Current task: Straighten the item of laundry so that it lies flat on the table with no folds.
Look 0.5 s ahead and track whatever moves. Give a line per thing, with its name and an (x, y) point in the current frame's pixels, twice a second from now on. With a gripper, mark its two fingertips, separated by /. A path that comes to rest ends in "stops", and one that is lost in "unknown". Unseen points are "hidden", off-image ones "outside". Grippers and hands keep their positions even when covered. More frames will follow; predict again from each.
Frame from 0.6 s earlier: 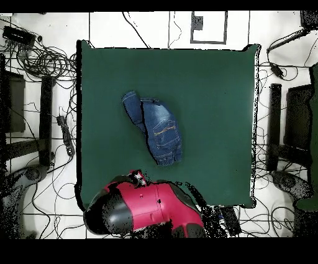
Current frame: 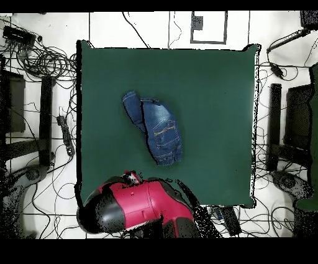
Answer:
gripper: (124, 183)/(134, 176) (116, 183)/(125, 175)

